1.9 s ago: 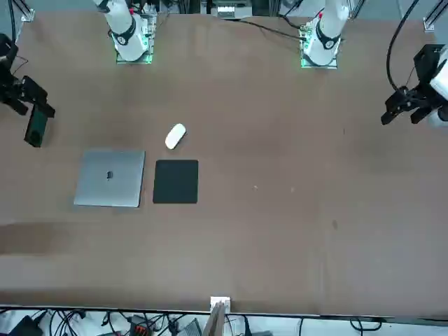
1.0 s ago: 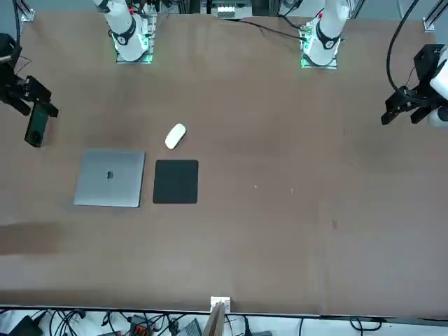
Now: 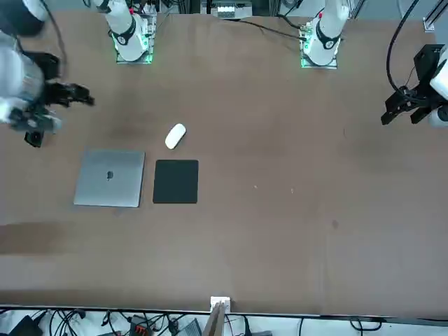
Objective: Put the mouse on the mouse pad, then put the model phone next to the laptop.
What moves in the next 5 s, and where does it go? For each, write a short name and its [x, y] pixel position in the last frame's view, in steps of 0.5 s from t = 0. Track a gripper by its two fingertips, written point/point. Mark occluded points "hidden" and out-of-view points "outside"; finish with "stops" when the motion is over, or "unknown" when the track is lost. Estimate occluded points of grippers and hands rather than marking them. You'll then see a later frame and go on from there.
left gripper: [93, 103]/[68, 105] [134, 120]/[119, 121] [160, 137]/[147, 131] [173, 145]/[163, 135] [176, 141]/[166, 131] [177, 140]/[167, 129] [178, 142]/[168, 131] [179, 144]/[169, 132] stops

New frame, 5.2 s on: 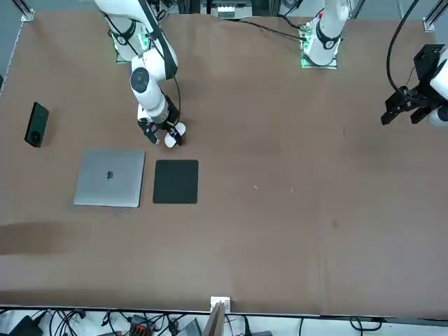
white computer mouse: [175, 135] [178, 138] [171, 150] [164, 170] [168, 179] [170, 183] stops
left gripper: [181, 144]/[171, 133] [183, 147]/[174, 136] [178, 154]/[168, 146] [173, 168]/[160, 165] [176, 174]/[162, 174] [178, 177]/[164, 177] [179, 180]/[164, 180] [180, 181]/[162, 181] [171, 182]/[156, 181] [138, 177]/[129, 176] [99, 163]/[93, 161]

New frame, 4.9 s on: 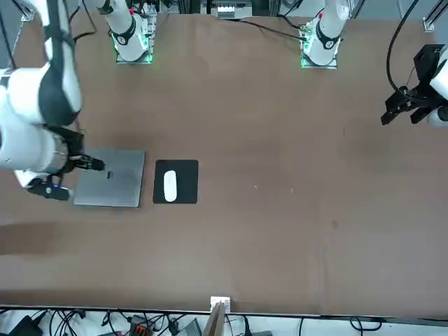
dark green model phone: hidden hidden hidden [36, 125] [36, 125] [36, 125] [36, 125] [35, 125] [37, 130] [46, 146] [57, 165]
left gripper: [104, 167]/[98, 165] [82, 152]/[76, 150] [59, 137]/[54, 135] [36, 123]/[32, 120] [42, 121]/[36, 118] [41, 123]/[36, 119] [42, 123]/[36, 119] [41, 123]/[36, 120] [43, 128]/[39, 125] [53, 143]/[49, 141] [65, 162]/[62, 160]

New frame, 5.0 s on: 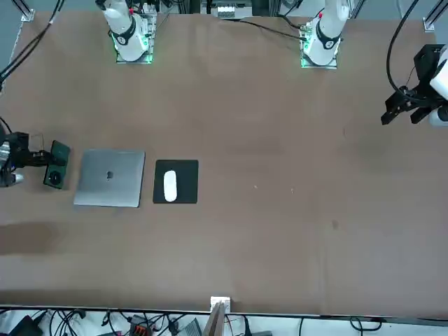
dark green model phone: [57, 165] [60, 170] [62, 170] [64, 169] [66, 169] stops
left gripper: [65, 162]/[62, 160] [67, 168]/[64, 166] [69, 168]/[66, 166] [71, 166]/[68, 165] [69, 166]/[65, 165] [49, 165]/[46, 166] [34, 164]/[32, 166] [48, 165]/[46, 167] [55, 145]/[53, 148] [69, 136]/[62, 136] [75, 125]/[48, 124]

